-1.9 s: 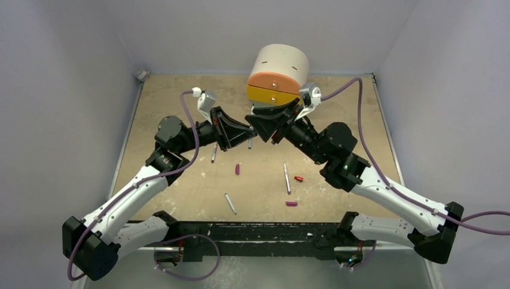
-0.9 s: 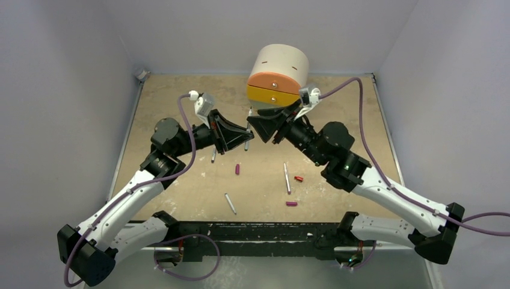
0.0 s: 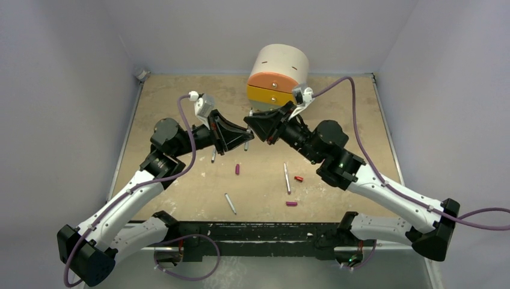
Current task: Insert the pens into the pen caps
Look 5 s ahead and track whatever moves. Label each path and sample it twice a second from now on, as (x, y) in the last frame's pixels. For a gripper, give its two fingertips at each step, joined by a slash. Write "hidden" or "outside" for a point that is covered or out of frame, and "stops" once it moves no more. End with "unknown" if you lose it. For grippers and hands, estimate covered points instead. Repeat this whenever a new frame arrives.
white pen with blue-grey end: (249, 129) (248, 130) (245, 132) (245, 134) (239, 135) (235, 136) (235, 137) (229, 136) (215, 133) (211, 133) (211, 134)
robot's left gripper: (253, 133)/(254, 134) (253, 133)/(253, 134) (252, 125)/(253, 130) (253, 128)/(253, 129) (246, 129)/(247, 131) (242, 130)/(243, 131) (241, 131)/(242, 132) (238, 129)/(239, 130) (219, 127)/(221, 127) (214, 126)/(216, 126) (214, 127)/(216, 128)
robot's right gripper: (245, 117)/(248, 114) (248, 114)/(248, 114) (245, 116)/(245, 116) (245, 117)/(246, 117) (270, 122)/(278, 120) (286, 164)/(294, 165) (292, 169)/(298, 170) (275, 167)/(280, 167) (240, 165)/(246, 164) (235, 167)/(240, 166) (236, 169)/(238, 169)

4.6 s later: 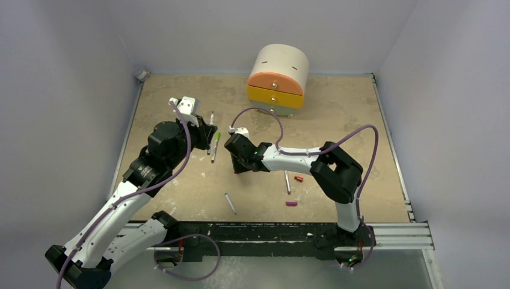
robot's right gripper: (235, 168)/(240, 166) (237, 169)/(238, 169) (239, 171)/(242, 169) (244, 173)/(250, 170) (245, 173)/(252, 170) (245, 164)/(251, 162) (240, 155)/(246, 154) (231, 154)/(243, 152) (231, 155)/(241, 154) (234, 157)/(239, 157) (238, 159)/(240, 159)

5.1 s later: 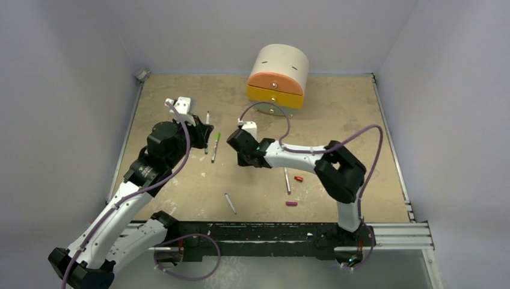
white pen with blue-grey end: (207, 133) (222, 135) (233, 137) (236, 140) (235, 141) (235, 141) (235, 141) (234, 139) (232, 137) (231, 137) (230, 141)
magenta pen cap: hidden hidden (241, 115) (238, 109) (234, 110) (234, 111) (233, 113) (233, 115) (232, 117) (233, 119) (235, 123)
robot's left gripper: (210, 126)/(212, 126) (231, 128)/(232, 129) (240, 129)/(240, 130) (242, 133)/(243, 134) (242, 135)/(243, 136) (242, 135)/(242, 136) (240, 134)/(241, 135) (240, 133)/(241, 134) (238, 128)/(239, 129) (236, 127)/(237, 129) (237, 133)/(238, 135)
robot's right gripper: (243, 159)/(244, 159) (247, 130)/(248, 129) (245, 113)/(246, 112) (238, 106)/(239, 105) (235, 108)/(236, 107) (235, 108)/(235, 108) (234, 111)/(235, 110) (234, 112)/(235, 111) (233, 117)/(233, 116) (231, 118)/(232, 117) (232, 123)/(239, 116)

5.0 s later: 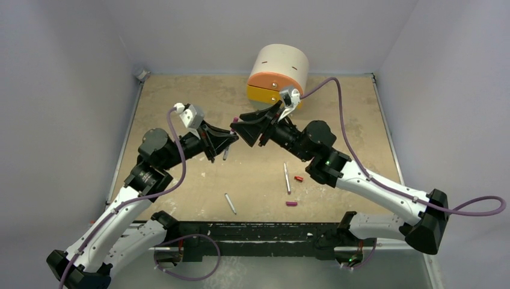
white pen with blue-grey end: (229, 141) (229, 143) (229, 142) (231, 139) (231, 139) (230, 140) (231, 141) (229, 144) (220, 148) (219, 155) (222, 155)
magenta pen cap: (235, 124) (233, 129) (234, 128) (236, 125) (236, 126) (236, 126) (236, 126) (233, 127) (222, 128) hidden hidden
robot's left gripper: (237, 134)/(238, 135) (236, 136)/(237, 138) (235, 133)/(236, 135) (239, 128)/(240, 129) (238, 128)/(239, 130) (238, 129)/(239, 130) (239, 129)/(240, 131) (233, 136)/(234, 137) (219, 144)/(220, 144) (219, 149)/(221, 149) (222, 150)/(223, 150)
robot's right gripper: (231, 123)/(239, 115) (226, 120)/(228, 119) (226, 120)/(226, 120) (228, 116)/(229, 116) (228, 118)/(228, 117) (228, 119)/(228, 119) (229, 119)/(229, 119) (243, 127)/(251, 123) (252, 134)/(261, 132) (254, 142)/(262, 140) (255, 147)/(263, 144)

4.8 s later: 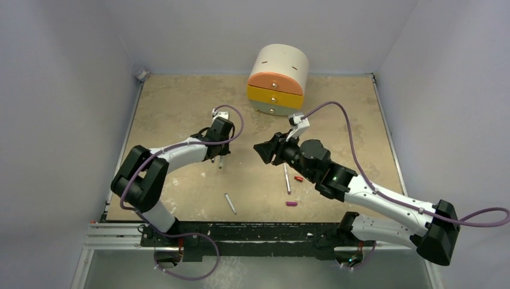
white pen with purple end: (287, 178) (287, 178) (287, 178) (287, 178) (283, 173) (273, 147) (269, 125) (260, 128) (255, 132) stops
robot's left gripper: (222, 149)/(223, 149) (218, 149)/(224, 149) (223, 132)/(230, 132) (225, 118)/(232, 118) (221, 119)/(227, 120) (218, 115)/(224, 116) (241, 118)/(243, 123) (249, 117)/(249, 124) (261, 126)/(262, 132) (261, 126)/(262, 127) (261, 124)/(261, 125)
robot's right gripper: (255, 145)/(263, 142) (256, 148)/(265, 146) (269, 158)/(282, 157) (278, 174)/(289, 173) (278, 178)/(285, 178) (270, 166)/(270, 166) (270, 123)/(270, 123) (259, 130)/(259, 130) (255, 133)/(255, 133) stops

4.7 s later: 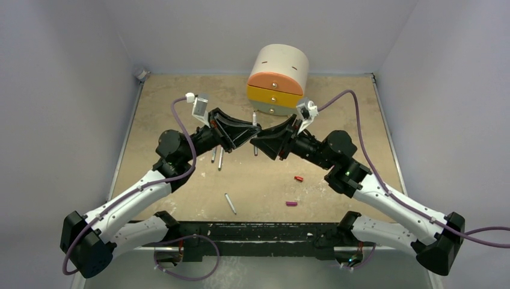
white pen with purple end: (255, 133) (257, 132) (257, 132) (257, 135) (250, 126) (248, 124) (249, 125) stops
robot's left gripper: (261, 126)/(261, 127) (262, 123)/(263, 125) (262, 123)/(264, 128) (262, 131)/(263, 133) (252, 117)/(254, 119) (252, 120)/(254, 121) (254, 121)/(256, 122) (254, 122)/(256, 123) stops
robot's right gripper: (251, 138)/(255, 133) (255, 136)/(255, 136) (255, 136)/(255, 136) (255, 139)/(255, 139) (257, 144)/(264, 139) (283, 173)/(301, 181) (293, 187)/(308, 201) (286, 194)/(300, 206) (281, 194)/(293, 206) (280, 195)/(291, 206) (281, 190)/(290, 201)

